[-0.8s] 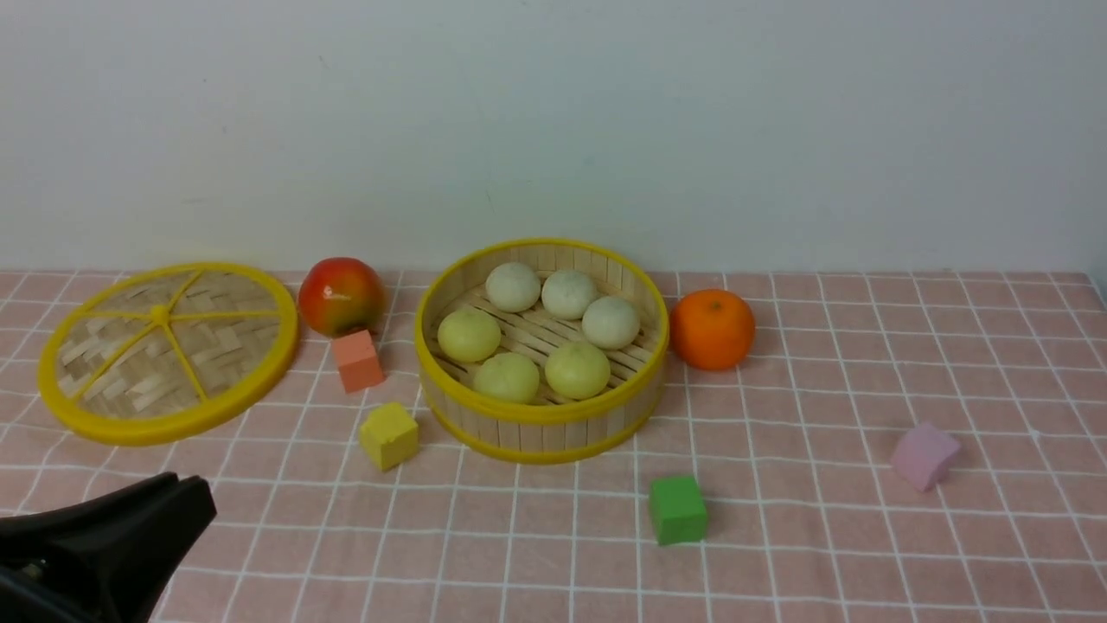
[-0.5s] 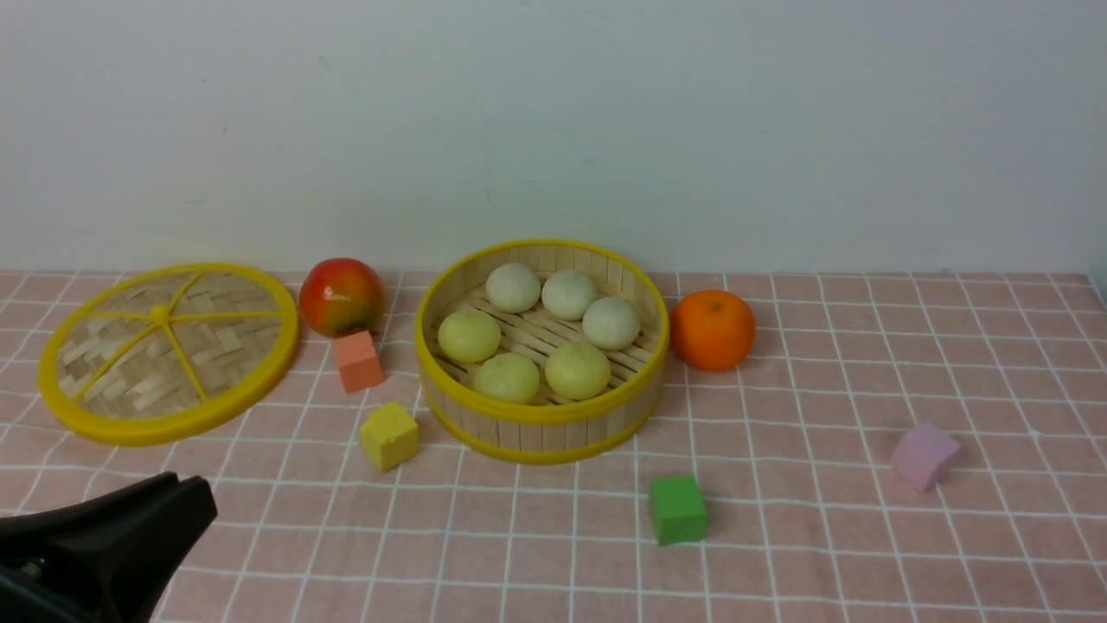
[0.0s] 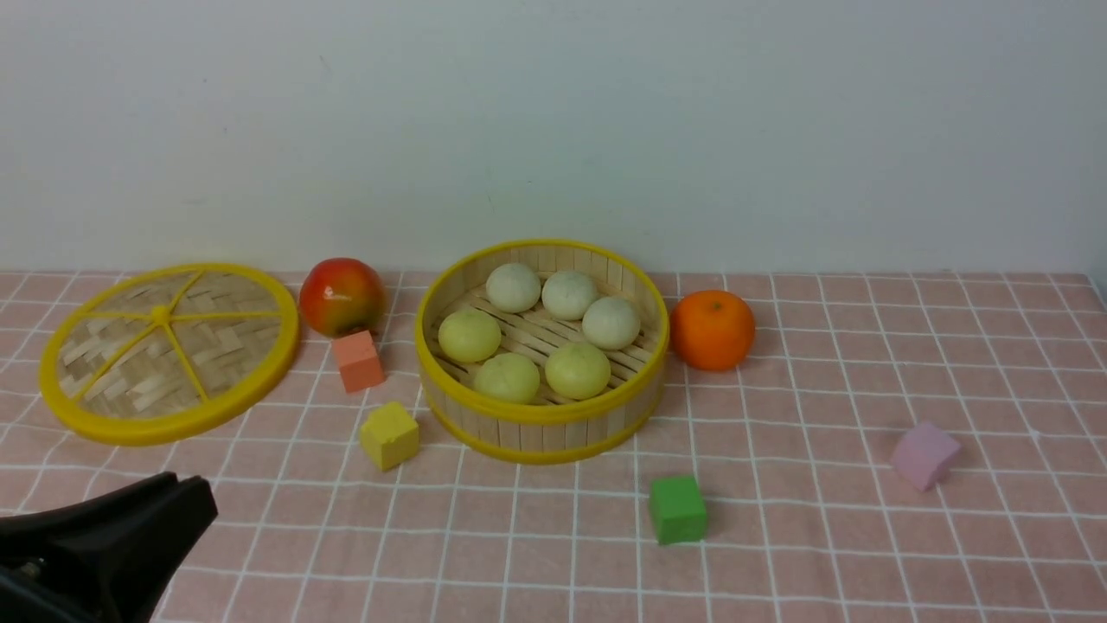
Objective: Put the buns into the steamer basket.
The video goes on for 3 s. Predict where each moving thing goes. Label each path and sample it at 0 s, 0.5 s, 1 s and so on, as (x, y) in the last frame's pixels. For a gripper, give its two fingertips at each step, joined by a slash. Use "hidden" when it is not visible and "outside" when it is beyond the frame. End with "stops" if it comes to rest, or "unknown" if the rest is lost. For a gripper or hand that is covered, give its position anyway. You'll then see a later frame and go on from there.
robot's left gripper: (182, 493)/(208, 499) outside outside stops

